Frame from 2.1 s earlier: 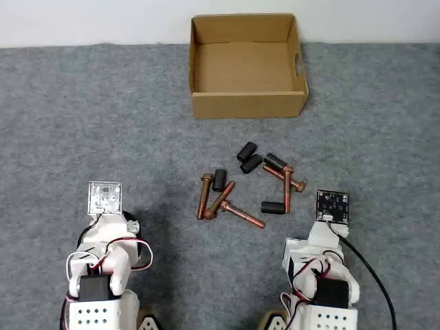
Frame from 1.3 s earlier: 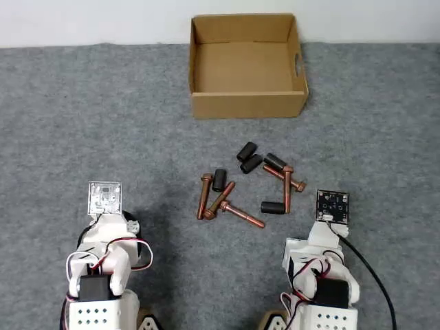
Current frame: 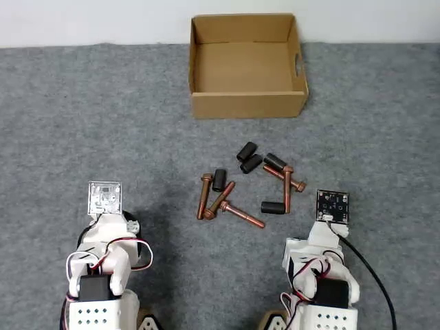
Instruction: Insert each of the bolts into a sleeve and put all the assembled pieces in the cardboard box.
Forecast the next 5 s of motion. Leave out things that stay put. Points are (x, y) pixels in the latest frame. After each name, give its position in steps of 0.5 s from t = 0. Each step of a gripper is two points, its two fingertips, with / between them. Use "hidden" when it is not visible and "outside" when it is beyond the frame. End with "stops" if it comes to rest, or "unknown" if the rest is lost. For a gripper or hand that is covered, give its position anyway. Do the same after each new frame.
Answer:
black sleeve: (273, 208) (273, 208) (273, 208) (273, 208) (273, 208) (273, 208) (273, 208) hidden hidden hidden (333, 218)
right gripper: (300, 242)/(307, 242) (301, 230)/(308, 230) (298, 218)/(307, 217) (281, 210)/(292, 199) (273, 210)/(283, 194) (272, 215)/(278, 196) (271, 216)/(276, 198) (275, 209)/(280, 198) (290, 204)/(300, 197) (315, 213)/(327, 213) (325, 218)/(339, 221)

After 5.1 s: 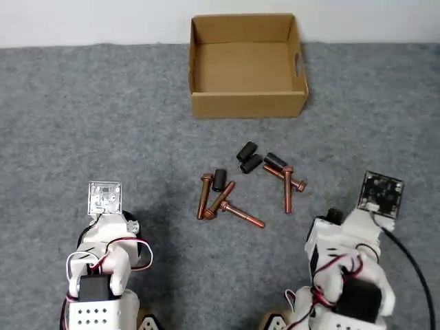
black sleeve: (333, 218) (333, 220) (334, 219) (334, 219) (334, 219) (334, 219) (334, 219) (334, 219) (334, 219) (334, 219) (316, 216)
copper bolt: (204, 196) (204, 196) (204, 196) (204, 196) (204, 196) (204, 196) (204, 196) (204, 196) (200, 196) (191, 195) (175, 198)
left gripper: (118, 216)/(125, 216) (118, 216)/(125, 216) (118, 216)/(125, 216) (128, 207)/(136, 208) (156, 191)/(167, 193) (182, 182)/(197, 186) (194, 185)/(212, 190) (196, 187)/(214, 191) (196, 185)/(210, 190) (191, 181)/(202, 186) (173, 187)/(185, 191)
right gripper: (326, 219)/(340, 222) (325, 221)/(340, 224) (327, 218)/(342, 222) (327, 219)/(342, 223) (327, 219)/(342, 223) (327, 219)/(342, 223) (327, 219)/(342, 223) (327, 219)/(342, 223) (327, 219)/(342, 223) (327, 219)/(342, 223) (307, 216)/(323, 218)

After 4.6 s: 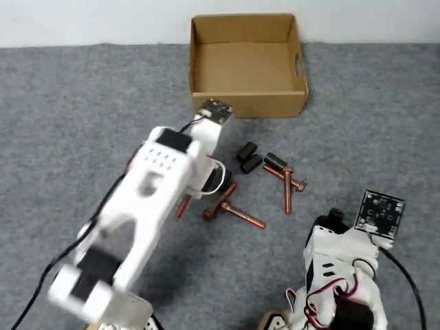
black sleeve: (334, 219) (311, 215) (267, 214) (237, 217) (224, 222) (224, 224) (224, 225) (223, 225) (252, 201) (269, 164) (246, 87)
copper bolt: (189, 195) (172, 199) (166, 191) (177, 189) (198, 195) (210, 210) (218, 220) (221, 222) (251, 198) (269, 161) (246, 86)
left gripper: (190, 180)/(200, 185) (169, 189)/(181, 193) (155, 184)/(170, 184) (162, 181)/(178, 181) (182, 185)/(199, 185) (196, 202)/(214, 204) (200, 210)/(226, 222) (186, 204)/(206, 212) (153, 208)/(166, 212) (126, 211)/(133, 212) (123, 211)/(130, 212)
right gripper: (327, 219)/(342, 223) (303, 216)/(319, 216) (258, 218)/(274, 212) (228, 222)/(243, 211) (213, 225)/(228, 212) (214, 226)/(229, 213) (214, 227)/(229, 213) (213, 228)/(230, 213) (241, 203)/(259, 195) (259, 166)/(278, 163) (238, 89)/(254, 87)

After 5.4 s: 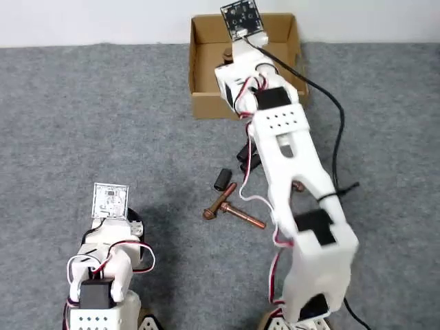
black sleeve: (230, 65) hidden hidden hidden hidden hidden (245, 87) stops
copper bolt: (231, 66) hidden hidden hidden hidden hidden (246, 91) stops
right gripper: (223, 69)/(238, 65) (230, 79)/(242, 74) (235, 88)/(247, 81) (238, 89)/(254, 79) (246, 104)/(262, 92) (256, 129)/(272, 117) (265, 153)/(279, 139) (269, 167)/(279, 152) (271, 168)/(281, 153) (274, 167)/(283, 153) (276, 164)/(283, 153)

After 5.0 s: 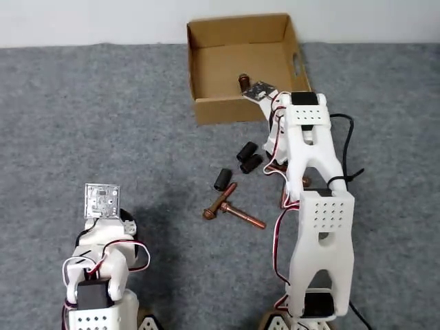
black sleeve: (278, 159) (276, 162) hidden hidden (344, 207) (350, 217) (360, 221) (373, 228) stops
copper bolt: (287, 187) (284, 193) (284, 197) (284, 197) (284, 197) (284, 197) (284, 197) (284, 197) (284, 197) (282, 195) (277, 185)
copper bolt: (289, 175) (286, 180) (283, 184) stops
left gripper: (115, 212)/(122, 212) (115, 212)/(122, 212) (116, 212)/(123, 212) (122, 212)/(129, 212) (131, 199)/(139, 200) (155, 182)/(165, 185) (205, 177)/(219, 181) (258, 175)/(278, 179) (275, 179)/(294, 183) (276, 184)/(292, 187) (276, 174)/(286, 178)
right gripper: (276, 164)/(283, 153) (277, 156)/(285, 146) (297, 148)/(308, 142) (324, 178)/(338, 180) (335, 208)/(351, 215) (341, 217)/(355, 225) (351, 220)/(364, 230) (364, 224)/(375, 237) stops

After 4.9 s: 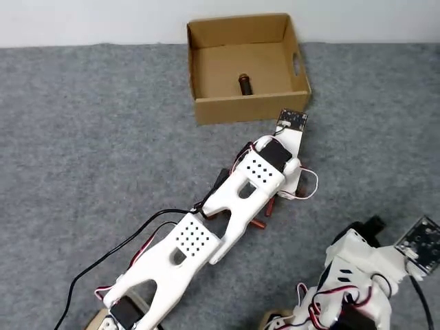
black sleeve: (372, 227) (366, 225) (355, 219) (334, 213) (300, 214) (263, 216) (225, 218) (218, 218) stops
copper bolt: (275, 193) (283, 155) hidden (223, 165) (216, 172) (207, 181) (198, 190) (200, 197) (203, 203) (207, 209) (210, 216)
left gripper: (274, 182)/(284, 186) (283, 142)/(292, 146) (276, 127)/(288, 131) (226, 152)/(239, 156) (207, 164)/(222, 166) (196, 172)/(213, 173) (184, 181)/(204, 180) (185, 188)/(205, 187) (189, 195)/(209, 194) (193, 201)/(215, 203) (199, 204)/(226, 217)
right gripper: (362, 224)/(375, 236) (357, 223)/(371, 234) (345, 219)/(360, 228) (325, 215)/(341, 220) (291, 217)/(307, 216) (254, 220)/(269, 213) (216, 223)/(232, 210) (209, 224)/(224, 209) stops

